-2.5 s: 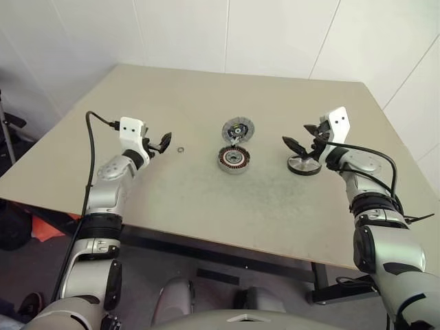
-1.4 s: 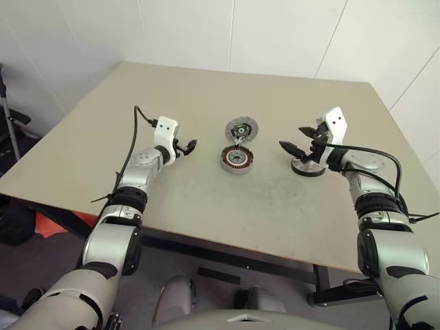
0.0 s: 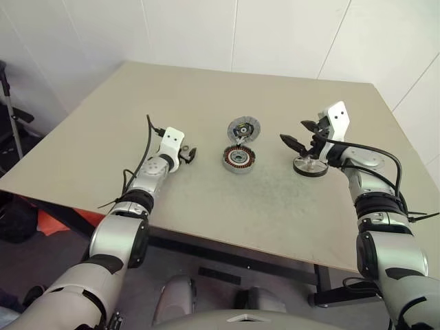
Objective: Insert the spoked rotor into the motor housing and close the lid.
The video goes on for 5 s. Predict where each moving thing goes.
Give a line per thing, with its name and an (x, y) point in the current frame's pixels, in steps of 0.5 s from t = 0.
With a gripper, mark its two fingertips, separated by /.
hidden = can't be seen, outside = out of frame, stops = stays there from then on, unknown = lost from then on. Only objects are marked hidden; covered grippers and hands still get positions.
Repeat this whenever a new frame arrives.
left gripper: (175, 143)/(196, 148) (178, 144)/(195, 149) (181, 145)/(194, 149) (184, 146)/(193, 149) (185, 146)/(191, 148) (203, 140)/(208, 142) (228, 143)/(233, 145) (240, 149)/(244, 152) (243, 151)/(246, 154) (228, 151)/(234, 154) (201, 150)/(211, 153)
right gripper: (280, 135)/(300, 122) (281, 133)/(302, 120) (283, 130)/(305, 118) (285, 129)/(307, 117) (286, 126)/(308, 115) (285, 126)/(308, 114) (283, 126)/(305, 114) (282, 127)/(305, 115) (284, 128)/(306, 115) (278, 133)/(298, 120) (267, 140)/(284, 128)

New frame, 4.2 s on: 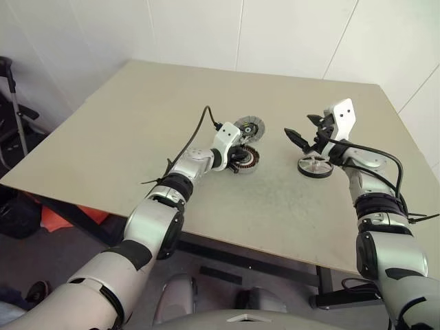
left gripper: (244, 151)/(248, 154) (217, 151)/(225, 153) (191, 150)/(202, 153) (174, 149)/(187, 152) (176, 145)/(189, 147) (178, 141)/(192, 143) (177, 140)/(191, 142) (178, 141)/(191, 144) (179, 142)/(192, 145) (180, 144)/(193, 146) (181, 146)/(195, 148)
right gripper: (284, 129)/(307, 115) (274, 136)/(292, 123) (263, 143)/(278, 131) (253, 145)/(261, 138) (248, 149)/(254, 143) (243, 153)/(246, 148) (237, 155)/(240, 152) stops

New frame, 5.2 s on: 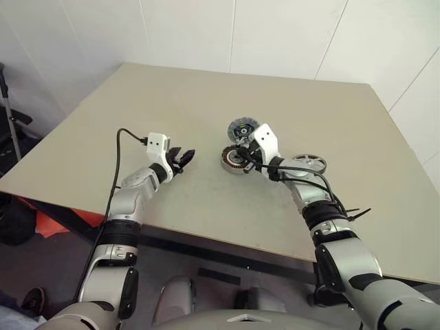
spoked rotor: (309, 165) (309, 165) (307, 164) (304, 163) (306, 164) (312, 166) (314, 168) (302, 162) (287, 154) (264, 153) (243, 157)
left gripper: (181, 147)/(195, 149) (180, 148)/(193, 150) (175, 147)/(189, 150) (172, 147)/(186, 149) (172, 146)/(185, 148) (173, 151)/(187, 153) stops
right gripper: (236, 151)/(239, 148) (237, 148)/(240, 145) (263, 140)/(266, 137) (314, 129)/(317, 127) (331, 128)/(333, 125) (351, 157)/(353, 155) (328, 170)/(327, 168) (309, 168)/(308, 165) (294, 163)/(293, 160) (271, 161)/(270, 158) (249, 162)/(248, 159)

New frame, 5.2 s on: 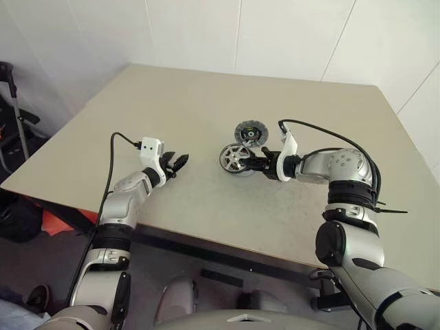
spoked rotor: (235, 158) (237, 155) (245, 152) (250, 149) (251, 151) (250, 155) (249, 158) (248, 159) stops
round motor lid with circuit board: (251, 133) (253, 133) (263, 132) (261, 131) (260, 131) (258, 132) (255, 133) (253, 132) stops
left gripper: (175, 152)/(188, 155) (176, 153)/(189, 156) (177, 154)/(190, 157) (177, 155)/(190, 158) (177, 155)/(190, 159) (176, 155)/(190, 159) (176, 155)/(190, 159) (176, 155)/(190, 159) (177, 153)/(191, 157) (181, 142)/(195, 146) (186, 133)/(199, 136)
right gripper: (240, 163)/(239, 160) (243, 159)/(242, 157) (251, 157)/(250, 154) (256, 154)/(255, 151) (258, 156)/(257, 153) (262, 159)/(256, 153) (264, 160)/(254, 151) (258, 161)/(254, 153) (254, 158)/(253, 152) (249, 157)/(250, 153) (248, 156)/(251, 153)

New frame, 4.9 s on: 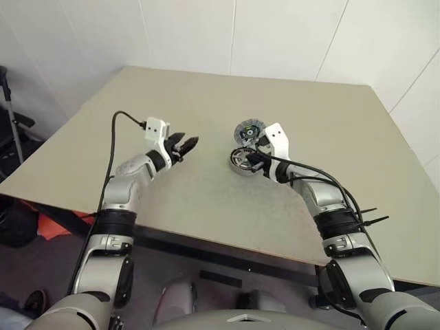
spoked rotor: (245, 159) (246, 159) (247, 159) (245, 158) (242, 158) (242, 157) (230, 160) (247, 154) (254, 156) (254, 159) (245, 161)
motor housing with copper coils: (245, 162) (246, 162) (247, 162) (245, 161) (242, 160) (242, 160) (228, 163) (245, 156) (253, 158) (252, 160) (244, 164)
round motor lid with circuit board: (250, 132) (250, 131) (252, 131) (250, 131) (246, 131) (252, 135) (251, 140) (274, 161) (283, 165) (283, 169) (267, 146)
left gripper: (185, 133)/(199, 137) (189, 131)/(202, 135) (202, 139)/(214, 144) (203, 139)/(215, 144) (202, 139)/(214, 144) (200, 138)/(212, 143) (198, 140)/(211, 145) (197, 148)/(210, 153) stops
right gripper: (245, 157)/(248, 154) (261, 151)/(263, 148) (251, 162)/(253, 154) (250, 165)/(251, 156) (247, 165)/(247, 155) (246, 169)/(244, 156) (230, 174)/(230, 159) (234, 159)/(240, 148) (241, 159)/(240, 148) (239, 164)/(238, 157) (228, 159)/(232, 152)

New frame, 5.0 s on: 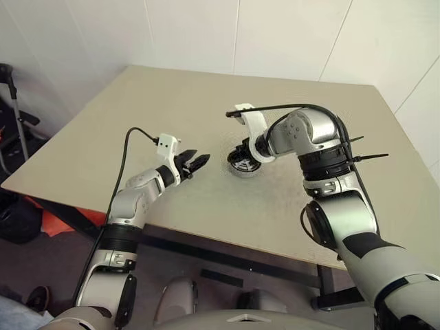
spoked rotor: (245, 161) (249, 163) (247, 162) (242, 162) (242, 162) (241, 162) (243, 159) (246, 154) (244, 167) (241, 176) (242, 176)
motor housing with copper coils: (244, 164) (249, 165) (246, 164) (242, 165) (242, 165) (241, 165) (243, 161) (244, 157) (242, 170) (241, 179) (241, 179)
round motor lid with circuit board: (267, 146) (261, 142) (264, 141) (258, 140) (258, 140) (257, 140) (265, 142) (274, 145) (269, 164) (267, 173) (267, 171)
right gripper: (228, 159)/(232, 152) (225, 155)/(229, 138) (235, 164)/(236, 154) (250, 168)/(251, 157) (249, 169)/(250, 158) (249, 170)/(248, 159) (248, 169)/(247, 157) (246, 168)/(245, 155) (241, 179)/(240, 165) (232, 181)/(234, 167) (220, 139)/(224, 123)

